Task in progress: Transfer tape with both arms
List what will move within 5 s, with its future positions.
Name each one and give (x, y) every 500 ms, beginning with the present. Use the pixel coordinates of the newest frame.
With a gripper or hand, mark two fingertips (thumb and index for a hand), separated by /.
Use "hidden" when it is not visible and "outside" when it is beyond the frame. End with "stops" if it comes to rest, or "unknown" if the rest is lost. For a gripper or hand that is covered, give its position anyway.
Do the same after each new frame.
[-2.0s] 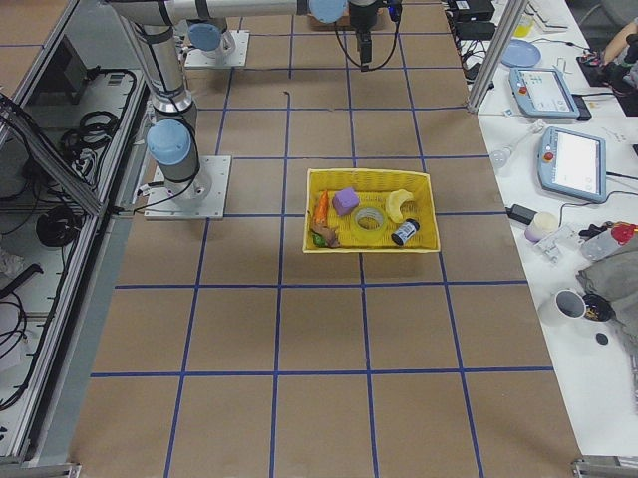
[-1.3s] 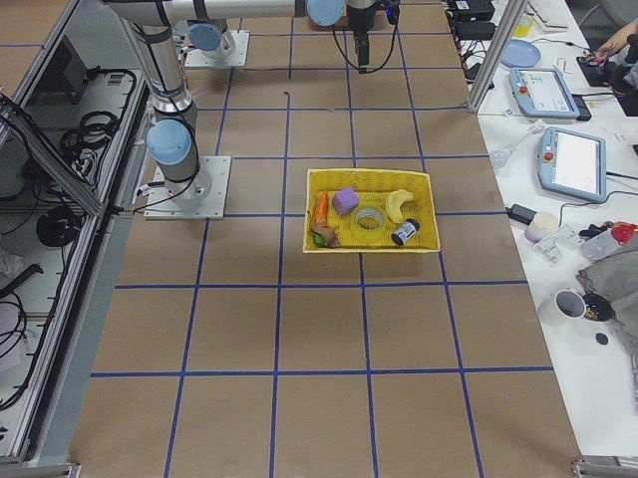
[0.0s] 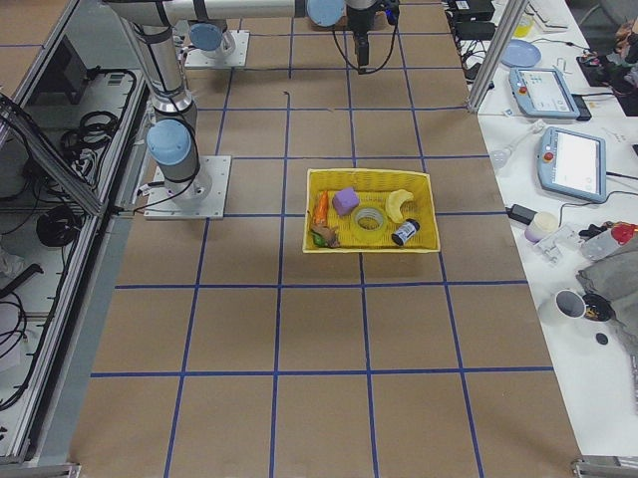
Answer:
yellow tape roll: (369, 222) (369, 222) (369, 222) (369, 222) (376, 208) (387, 187) (398, 165) (394, 133) (376, 99) (343, 100) (323, 101)
human hand: (620, 50)/(616, 48) (614, 56)/(610, 54) (609, 60)/(603, 58) (606, 61)/(598, 59) (607, 60)/(599, 58) (610, 56)/(603, 54) (614, 52)/(607, 51) (615, 55)/(609, 53) (615, 61)/(609, 59) stops
robot's right gripper: (359, 55)/(362, 74) (367, 77)/(374, 97) (377, 150)/(392, 173) (373, 213)/(389, 236) (363, 227)/(373, 243) (373, 233)/(377, 238) (405, 196)/(408, 202) (407, 128)/(410, 132) (381, 104)/(382, 108) (345, 101)/(346, 105) (324, 105)/(326, 109)

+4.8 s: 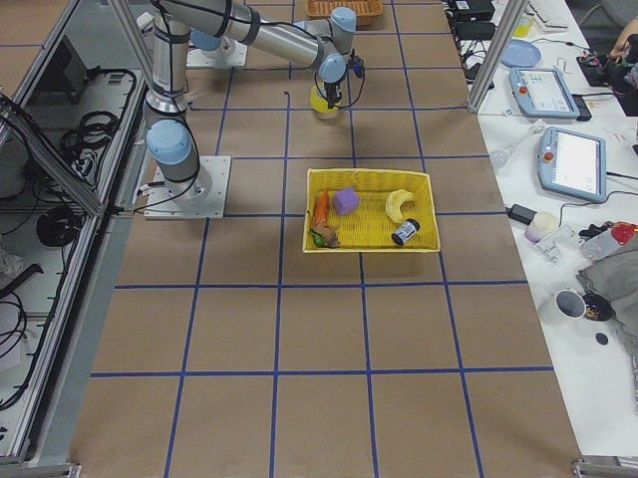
yellow tape roll: (325, 101) (321, 102) (321, 103) (321, 103) (321, 103) (321, 103) (321, 103) (321, 103) (327, 96) (333, 89) (338, 84)
human hand: (611, 60)/(605, 59) (608, 61)/(602, 59) (604, 61)/(597, 59) (601, 61)/(593, 59) stops
robot's left gripper: outside outside outside outside/(343, 3) (349, 16)/(353, 28) (338, 45)/(342, 58) (328, 64)/(333, 78) (321, 80)/(325, 95) (318, 86)/(321, 99) (327, 88)/(328, 92) (340, 60)/(340, 64)
robot's right gripper: (329, 104)/(330, 108) (323, 106)/(325, 110) (336, 86)/(341, 99) (367, 57)/(373, 75) (360, 56)/(366, 75) (354, 60)/(359, 80) stops

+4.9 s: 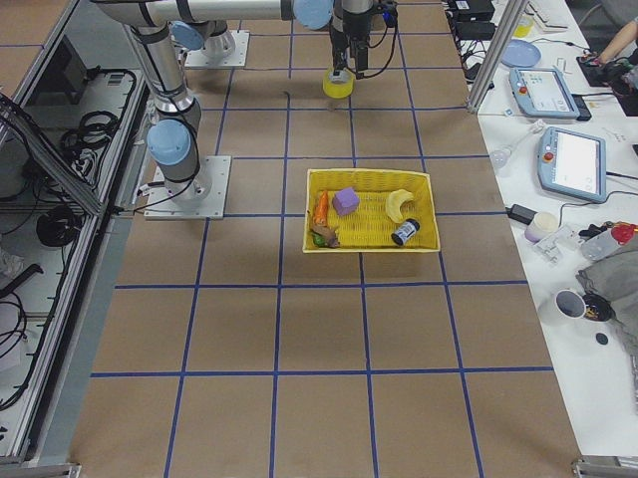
yellow tape roll: (338, 84) hidden hidden hidden hidden hidden (337, 8) stops
robot's left gripper: (336, 68)/(337, 72) (354, 10)/(355, 13) outside outside outside outside outside outside outside outside outside

